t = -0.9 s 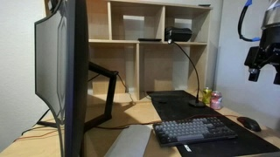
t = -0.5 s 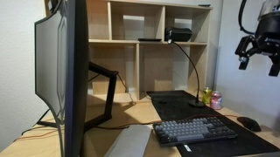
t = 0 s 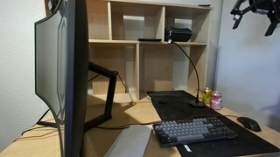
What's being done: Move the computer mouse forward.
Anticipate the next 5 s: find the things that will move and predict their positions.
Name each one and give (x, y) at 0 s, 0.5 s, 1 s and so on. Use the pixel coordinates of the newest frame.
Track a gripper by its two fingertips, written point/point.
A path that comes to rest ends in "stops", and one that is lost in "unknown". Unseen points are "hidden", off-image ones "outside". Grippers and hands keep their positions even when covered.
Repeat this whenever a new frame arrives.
black two-finger gripper: (234, 28)/(267, 35) (263, 65)/(278, 72) (276, 77)/(278, 85) outside outside (267, 97)/(278, 104) (257, 103)/(278, 110) (249, 107)/(278, 114) (251, 117)/(278, 123) (249, 118)/(275, 124) (249, 119)/(275, 126)

